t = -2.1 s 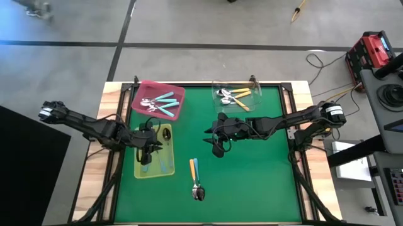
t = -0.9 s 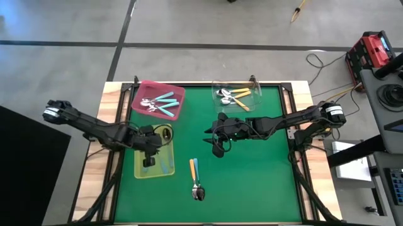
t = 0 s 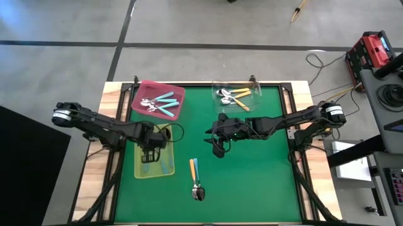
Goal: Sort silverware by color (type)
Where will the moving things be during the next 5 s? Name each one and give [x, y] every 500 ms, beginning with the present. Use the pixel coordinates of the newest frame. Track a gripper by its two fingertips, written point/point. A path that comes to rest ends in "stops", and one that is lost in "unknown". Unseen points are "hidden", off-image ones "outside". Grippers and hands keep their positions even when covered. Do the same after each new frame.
robot's left gripper: [152, 146]/[152, 146] [151, 145]/[151, 145] [152, 146]/[152, 146] [152, 145]/[152, 145] [152, 143]/[152, 143] [154, 143]/[154, 143] [156, 139]/[156, 139] [157, 134]/[157, 134] [168, 128]/[168, 128] [176, 130]/[176, 130] [174, 132]/[174, 132]
robot's right gripper: [204, 140]/[205, 133] [204, 140]/[205, 133] [204, 140]/[205, 133] [204, 140]/[205, 133] [204, 140]/[205, 133] [204, 140]/[205, 133] [204, 140]/[205, 133] [203, 140]/[205, 133] [202, 145]/[204, 140] [196, 152]/[198, 147] [193, 161]/[196, 157]

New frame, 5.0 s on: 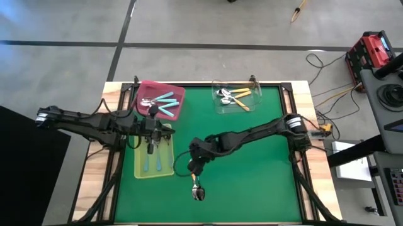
blue-handled spoon: [198, 180] [198, 180] [198, 180] [198, 180] [198, 180] [201, 178] [206, 171] [213, 162] [219, 157] stops
robot's left gripper: [174, 132]/[174, 132] [173, 137]/[173, 137] [171, 145]/[171, 145] [171, 146]/[171, 146] [171, 147]/[171, 147] [171, 147]/[171, 147] [171, 148]/[171, 148] [176, 151]/[176, 151] [186, 153]/[185, 157] [203, 145]/[202, 152] [211, 144]/[211, 151]
robot's right gripper: [193, 161]/[196, 157] [204, 171]/[208, 168] [196, 180]/[201, 174] [196, 181]/[202, 176] [198, 180]/[204, 175] [201, 176]/[203, 174] [203, 173]/[203, 173] [213, 162]/[213, 161] [218, 156]/[218, 155] stops

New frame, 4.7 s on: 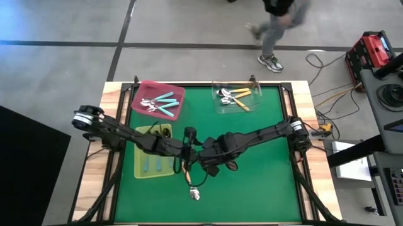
blue-handled spoon: [220, 156] [217, 157] [213, 155] [212, 149] [199, 141] [187, 142] [176, 144] [184, 146] [188, 145] [191, 146] [195, 140]
robot's left gripper: [207, 145]/[206, 153] [211, 145]/[211, 150] [209, 148]/[209, 148] [207, 148]/[207, 148] [192, 139]/[192, 139] [177, 138]/[177, 138] [172, 141]/[172, 141] [177, 143]/[177, 143] [180, 143]/[180, 143] [183, 144]/[182, 145] [185, 135]/[183, 144]
robot's right gripper: [218, 155]/[218, 155] [215, 158]/[215, 158] [212, 155]/[213, 155] [203, 149]/[207, 143] [208, 133]/[212, 126] [217, 138]/[220, 131] [191, 149]/[193, 142] [182, 146]/[183, 139] [180, 145]/[180, 141] [179, 143]/[180, 142] [182, 137]/[182, 136]

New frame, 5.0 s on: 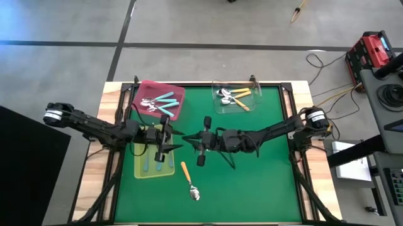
blue-handled spoon: [195, 140] [197, 137] [199, 137] [200, 137] [199, 137] [198, 137] [198, 136] [200, 132] [184, 132] [177, 134] [175, 138]
robot's left gripper: [185, 135]/[183, 144] [187, 137]/[185, 147] [196, 136]/[195, 144] [202, 135]/[202, 142] [205, 131]/[206, 138] [204, 131]/[205, 136] [203, 134]/[203, 134] [207, 133]/[207, 133] [195, 133]/[195, 133] [184, 138]/[184, 138] [186, 143]/[186, 143]
robot's right gripper: [182, 137]/[182, 136] [192, 138]/[192, 138] [199, 140]/[199, 139] [204, 145]/[204, 144] [207, 145]/[208, 145] [208, 145]/[208, 144] [208, 145]/[208, 144] [211, 148]/[211, 148] [211, 153]/[211, 152] [207, 148]/[207, 148] [203, 148]/[203, 145]

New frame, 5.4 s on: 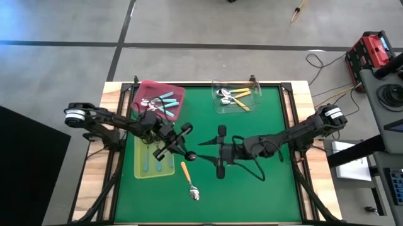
blue-handled spoon: [178, 145] [186, 149] [187, 149] [190, 152] [201, 153] [213, 148] [214, 147] [214, 143] [211, 140] stops
robot's left gripper: [188, 155]/[188, 155] [193, 160]/[193, 160] [196, 160]/[196, 160] [198, 156]/[195, 158] [200, 140]/[193, 145] [199, 135]/[194, 140] [196, 135]/[193, 140] [198, 140]/[197, 145] [207, 138]/[206, 145] [214, 136]/[213, 145] [214, 138]/[214, 142]
robot's right gripper: [197, 154]/[198, 145] [196, 161]/[195, 151] [195, 156]/[195, 156] [195, 156]/[195, 156] [201, 151]/[201, 151] [216, 141]/[216, 141] [218, 142]/[218, 142] [213, 139]/[213, 139] [212, 133]/[212, 133] stops

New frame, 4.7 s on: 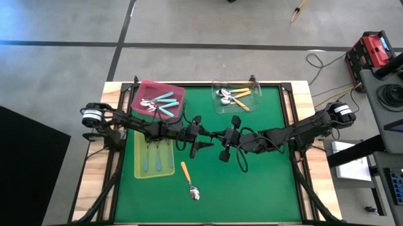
blue-handled spoon: [211, 140] [211, 140] [210, 140] [194, 139] [177, 137] [164, 137] [160, 141] [159, 146] [157, 147] stops
robot's left gripper: [215, 137]/[214, 144] [214, 139]/[214, 141] [214, 140]/[214, 140] [205, 137]/[205, 137] [186, 133]/[186, 133] [165, 130]/[165, 130] [163, 133]/[163, 133] [162, 141]/[162, 141] [160, 141]/[160, 141] stops
robot's right gripper: [211, 133]/[211, 133] [211, 133]/[211, 133] [211, 136]/[212, 132] [211, 135]/[214, 128] [211, 136]/[214, 128] [212, 136]/[215, 128] [210, 128]/[213, 119] [210, 118]/[213, 111] [210, 114]/[213, 107] stops

